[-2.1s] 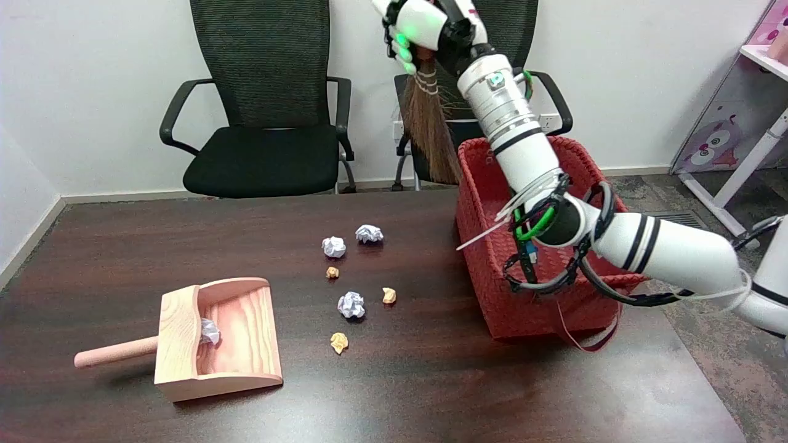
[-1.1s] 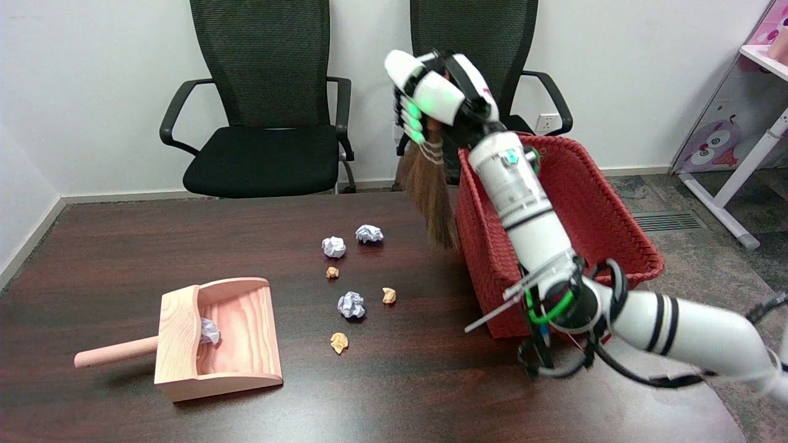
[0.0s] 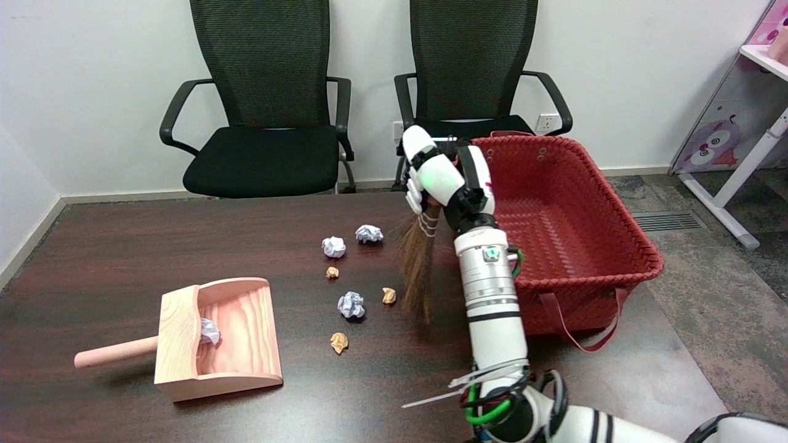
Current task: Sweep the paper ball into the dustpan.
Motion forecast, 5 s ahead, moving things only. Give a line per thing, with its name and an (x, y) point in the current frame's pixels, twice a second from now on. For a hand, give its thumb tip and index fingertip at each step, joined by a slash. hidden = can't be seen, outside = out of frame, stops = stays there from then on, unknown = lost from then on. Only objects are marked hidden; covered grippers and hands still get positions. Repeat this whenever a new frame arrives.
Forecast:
brown hand broom: (420, 244) (402, 232) (390, 219) (382, 228) (375, 245) (371, 257) (370, 270) (367, 278) (363, 285) (355, 290) (345, 290)
white paper ball: (351, 305) (351, 305) (351, 305) (351, 305) (351, 305) (351, 305) (351, 305) (350, 305) (347, 306) (339, 308) (327, 311)
small orange paper ball: (332, 272) (332, 272) (332, 272) (332, 272) (332, 272) (332, 272) (332, 272) (332, 272) (332, 272) (329, 273) (311, 281)
five-fingered robot hand: (412, 134)/(419, 180) (368, 128)/(382, 171) (320, 128)/(342, 168) (299, 164)/(322, 194) (287, 192)/(311, 217) (292, 202)/(316, 230) (300, 216)/(322, 244) (306, 217)/(326, 246) (312, 205)/(329, 244) (321, 192)/(332, 232) (334, 181)/(341, 218)

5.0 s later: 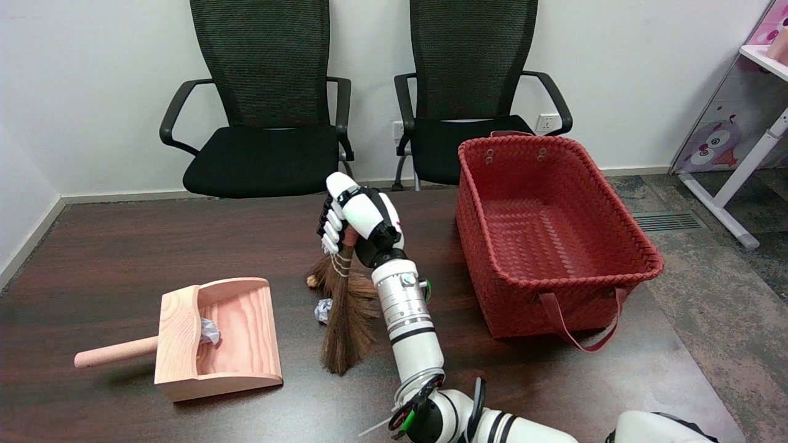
brown hand broom: (345, 290) (332, 287) (334, 273) (336, 259) (342, 245) (365, 233) (378, 226) (343, 242) (296, 272) (271, 294) (261, 297)
white paper ball: (327, 311) (314, 313) (302, 313) (290, 313) (281, 314) (281, 314) (281, 314) (281, 314) (281, 314) (281, 314) hidden
small orange paper ball: (311, 281) (297, 294) (294, 296) (291, 299) (289, 300) (289, 300) (289, 300) (289, 300) (289, 300) hidden hidden
small orange paper ball: hidden (311, 333) (302, 336) (292, 338) (284, 340) stops
five-fingered robot hand: (334, 181)/(341, 218) (346, 176)/(350, 209) (355, 161)/(359, 196) (364, 147)/(368, 183) (369, 135)/(374, 173) (353, 131)/(367, 175) (325, 136)/(347, 182) (248, 177)/(282, 209) (198, 224)/(231, 246) (176, 248)/(207, 268) (171, 244)/(202, 269)

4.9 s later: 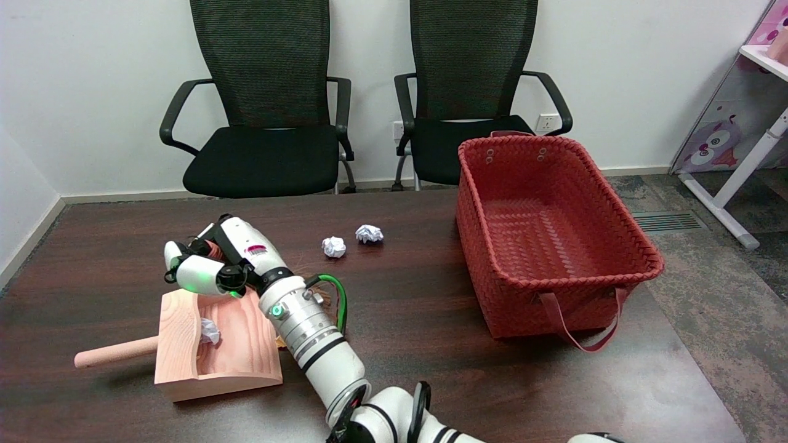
brown hand broom: (262, 297) (255, 299) (247, 302) (255, 282) (273, 247) (311, 225) (331, 199) (356, 175) (372, 153) (378, 150) (374, 161)
small orange paper ball: (284, 340) (261, 350) (238, 360) (229, 364) stops
five-fingered robot hand: (170, 249)/(202, 271) (176, 226)/(204, 260) (182, 203)/(207, 249) (215, 170)/(235, 219) (266, 129)/(280, 175) (314, 102)/(331, 147) (308, 78)/(334, 117) (303, 70)/(330, 101) (313, 59)/(337, 85) (311, 65)/(337, 87) (311, 79)/(336, 102)

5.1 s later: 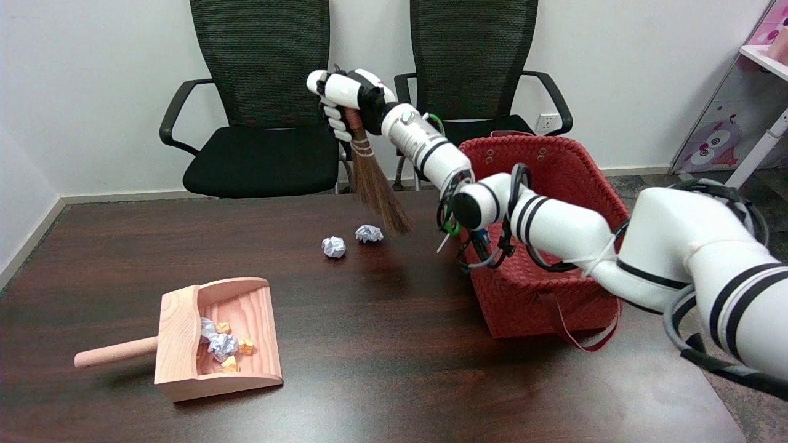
brown hand broom: (373, 164) (367, 180) (366, 193) (359, 212) (350, 221) (341, 230) (328, 235) (317, 234) (316, 211) (332, 193) (350, 185)
white paper ball: (334, 247) (334, 247) (334, 247) (334, 247) (330, 248) (327, 250) (318, 270) (309, 291) stops
white paper ball: (369, 234) (369, 234) (369, 234) (368, 234) (356, 241) (344, 247) (313, 265) (283, 281) stops
five-fingered robot hand: (311, 81)/(336, 105) (294, 112)/(324, 139) (282, 134)/(313, 158) (273, 159)/(307, 180) (270, 159)/(303, 184) (267, 160)/(300, 189) (263, 152)/(296, 180) (263, 137)/(295, 163) (276, 105)/(307, 134) (286, 91)/(315, 122) (281, 99)/(312, 127)

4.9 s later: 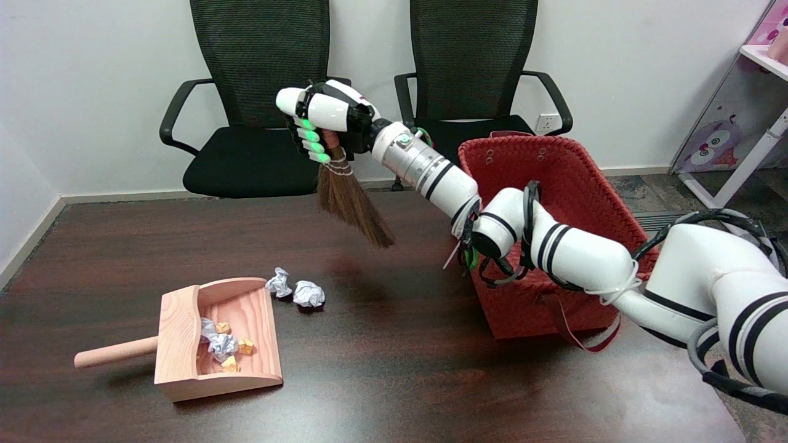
brown hand broom: (348, 186) (356, 180) (346, 195) (328, 214) (317, 226) (315, 248) (309, 266) (283, 278) (244, 276) (233, 252) (264, 219)
white paper ball: (223, 346) (223, 346) (223, 346) (223, 346) (223, 346) (223, 346) (223, 346) (223, 346) (208, 358) stops
white paper ball: (309, 294) (309, 294) (309, 294) (309, 294) (309, 294) (309, 294) (309, 294) (284, 316) (246, 353) (258, 353) (260, 353)
white paper ball: (280, 284) (280, 284) (280, 284) (280, 284) (280, 284) (280, 284) (280, 284) (262, 295) (219, 335) (232, 334) (238, 335)
small orange paper ball: (246, 347) (246, 347) (246, 347) (246, 347) (246, 347) (246, 347) (246, 347) (246, 347) (228, 356) stops
five-fingered robot hand: (281, 98)/(311, 127) (281, 103)/(313, 128) (271, 119)/(304, 145) (251, 140)/(284, 166) (236, 153)/(272, 179) (227, 181)/(262, 206) (215, 206)/(250, 229) (201, 194)/(235, 220) (203, 155)/(236, 187) (229, 109)/(260, 147) (270, 75)/(297, 116)

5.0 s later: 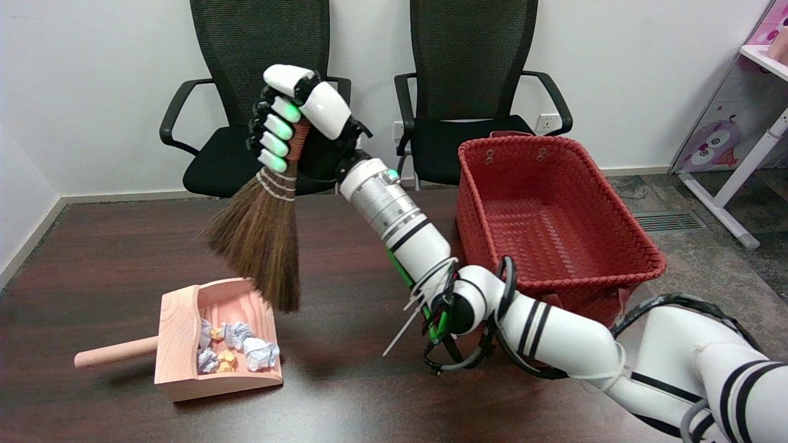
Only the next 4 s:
brown hand broom: (264, 219) (304, 219) (329, 233) (333, 254) (355, 256) (388, 246) (418, 236) (436, 231) (443, 228)
five-fingered robot hand: (270, 75)/(297, 116) (293, 89)/(315, 130) (324, 106)/(337, 148) (332, 130)/(341, 171) (353, 134)/(360, 174) (382, 129)/(389, 168) (410, 123)/(419, 160) (431, 120)/(439, 157) (439, 117)/(446, 154)

